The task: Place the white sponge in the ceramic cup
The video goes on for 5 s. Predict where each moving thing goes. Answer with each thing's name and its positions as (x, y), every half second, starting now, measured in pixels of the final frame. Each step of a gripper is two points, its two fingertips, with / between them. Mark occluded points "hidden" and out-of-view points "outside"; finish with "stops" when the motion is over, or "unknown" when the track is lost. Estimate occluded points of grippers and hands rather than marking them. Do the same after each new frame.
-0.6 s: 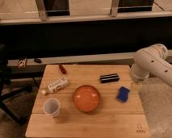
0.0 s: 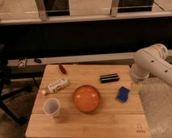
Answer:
robot's right gripper: (133, 100)/(128, 81) (133, 100)/(128, 81) (133, 100)/(128, 81) (133, 100)/(128, 81) (129, 102)/(124, 84) (128, 103)/(122, 85) (127, 103)/(120, 86) (126, 104)/(118, 87) (127, 105)/(118, 88) (127, 106)/(117, 90) (127, 106)/(117, 91)

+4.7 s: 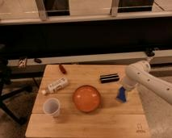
robot's right gripper: (127, 106)/(117, 90) (128, 107)/(117, 92) (127, 108)/(117, 94) (128, 108)/(117, 94) (128, 109)/(117, 95) (128, 109)/(117, 95) (128, 109)/(118, 95) stops

